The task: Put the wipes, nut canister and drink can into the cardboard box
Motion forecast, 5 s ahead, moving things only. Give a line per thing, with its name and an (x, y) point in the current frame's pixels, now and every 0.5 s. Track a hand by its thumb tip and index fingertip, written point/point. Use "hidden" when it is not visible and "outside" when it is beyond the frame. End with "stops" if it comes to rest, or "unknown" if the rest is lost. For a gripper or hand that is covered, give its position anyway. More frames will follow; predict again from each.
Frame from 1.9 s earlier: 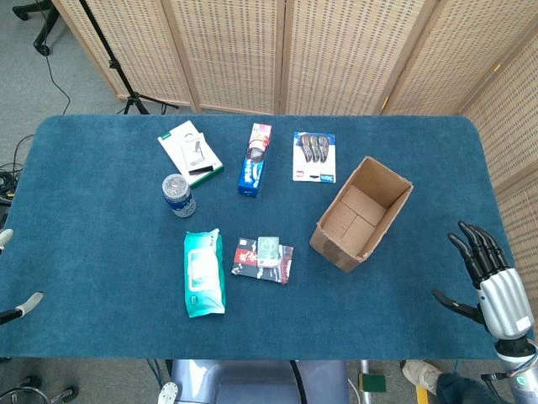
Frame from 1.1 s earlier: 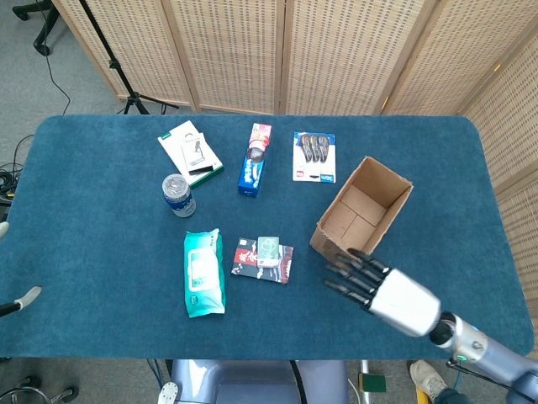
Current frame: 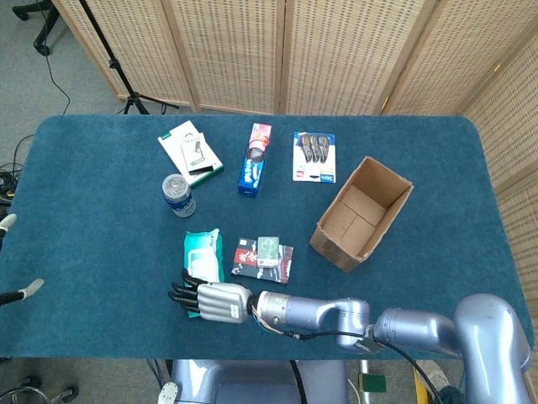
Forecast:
teal wet wipes pack: (204, 273) (204, 273) (207, 274) (210, 276) (214, 228) (312, 160) (356, 179) (353, 195) (363, 194) (372, 202) (360, 210)
left robot hand: (43, 280)/(15, 215) (41, 276)/(13, 212) (43, 276)/(16, 212) (46, 276)/(22, 212) (51, 279)/(29, 215) (52, 279)/(29, 215) (50, 281)/(26, 216) (51, 280)/(29, 216) (53, 281)/(31, 216) (54, 281)/(33, 216) (52, 277)/(29, 212)
right robot hand: (202, 305)/(178, 305) (210, 301)/(173, 294) (216, 299)/(184, 291) (222, 296)/(189, 287) (227, 251)/(189, 238) (324, 183)/(292, 151) (368, 204)/(339, 167) (365, 215)/(336, 185) (372, 215)/(346, 186) (383, 225)/(360, 187) (399, 223)/(378, 173)

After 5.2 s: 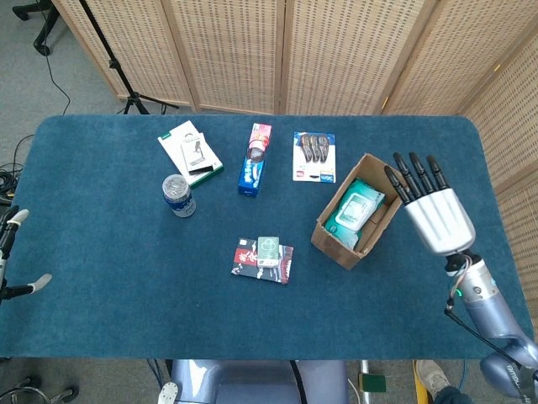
small clear nut canister: (176, 188) (176, 188) (176, 188) (176, 188) (175, 188) (178, 192) (201, 232) (235, 295) (255, 322) (256, 316) (256, 316)
left robot hand: (50, 275)/(28, 210) (76, 242)/(66, 174) (131, 220)/(145, 157) (164, 209)/(177, 156) (171, 206)/(182, 164) (172, 208)/(186, 173) (194, 246)/(215, 218) (229, 306)/(256, 288) (250, 331)/(279, 316) (252, 326)/(290, 304) (174, 270)/(200, 227)
right robot hand: (405, 223)/(386, 167) (459, 256)/(468, 195) (456, 263)/(475, 204) (462, 259)/(484, 199) (465, 258)/(489, 197) (465, 259)/(489, 198) (464, 261)/(486, 200) (461, 263)/(483, 202) (464, 262)/(487, 200) (464, 263)/(486, 200) (457, 266)/(473, 205)

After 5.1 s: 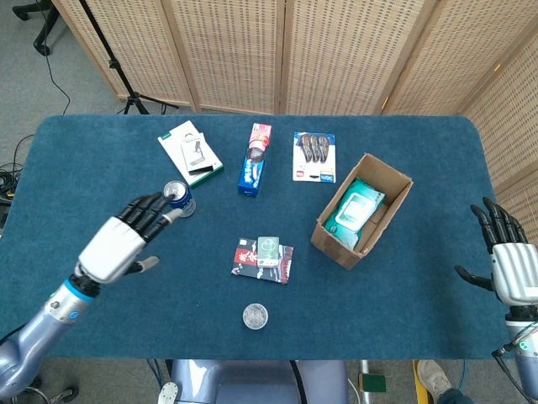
small clear nut canister: (256, 316) (256, 316) (256, 316) (256, 316) (256, 316) hidden hidden (275, 227) (349, 179) (366, 185) (361, 193)
left robot hand: (158, 259)/(182, 211) (80, 256)/(73, 196) (44, 267)/(21, 204) (43, 268)/(20, 204) (43, 268)/(20, 204) (46, 268)/(25, 204) (48, 268)/(28, 204) (51, 269)/(32, 205) (53, 270)/(36, 206) (54, 271)/(38, 207) (64, 262)/(52, 199)
right robot hand: (456, 267)/(471, 206) (408, 289)/(392, 240) (329, 322)/(291, 301) (269, 335)/(236, 334) (259, 330)/(225, 325) (262, 326)/(235, 316) (267, 300)/(242, 288) (287, 238)/(258, 215) (358, 191)/(338, 159) (379, 196)/(360, 156) (395, 206)/(376, 146)

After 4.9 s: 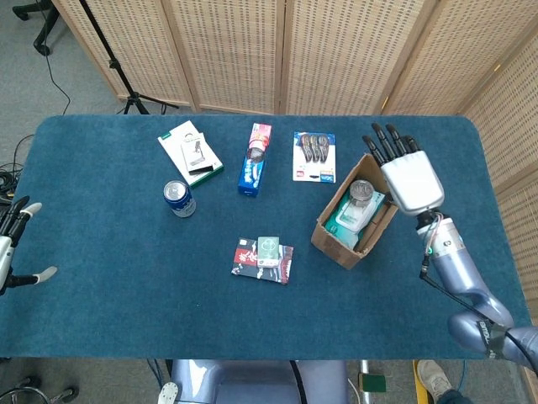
blue drink can: (180, 199) (180, 199) (180, 199) (180, 199) (180, 199) (186, 202) (215, 235) (256, 289) (267, 310) stops
left robot hand: (56, 268)/(41, 205) (94, 237)/(96, 175) (138, 225)/(150, 170) (167, 220)/(180, 168) (174, 213)/(189, 180) (182, 216)/(196, 185) (210, 250)/(229, 222) (246, 303)/(275, 281) (255, 321)/(288, 300) (231, 301)/(274, 262) (150, 258)/(165, 200)
right robot hand: (387, 198)/(363, 137) (428, 237)/(427, 179) (445, 264)/(458, 207) (451, 265)/(469, 206) (452, 263)/(471, 203) (452, 264)/(472, 204) (454, 265)/(475, 205) (456, 266)/(478, 205) (455, 267)/(476, 206) (450, 272)/(465, 211) (427, 285)/(424, 229)

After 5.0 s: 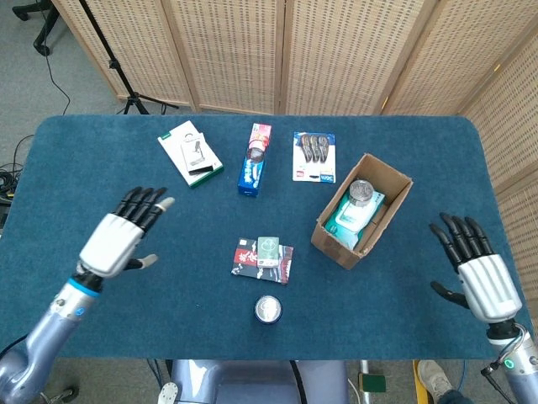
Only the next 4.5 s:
blue drink can: (268, 310) (268, 310) (268, 310) hidden hidden (256, 280) (325, 195) (351, 210) (342, 224) (337, 227)
left robot hand: (156, 258)/(174, 199) (59, 265)/(35, 200) (52, 268)/(27, 202) (52, 267)/(26, 201) (52, 267)/(29, 200) (55, 268)/(32, 201) (61, 270)/(41, 204) (62, 271)/(44, 204) (63, 270)/(44, 204) (59, 270)/(37, 204)
right robot hand: (431, 283)/(430, 225) (372, 318)/(332, 283) (301, 330)/(265, 315) (274, 328)/(234, 314) (272, 324)/(238, 312) (271, 295)/(240, 281) (338, 214)/(314, 184) (361, 226)/(339, 196) (370, 238)/(339, 192) (392, 246)/(369, 191)

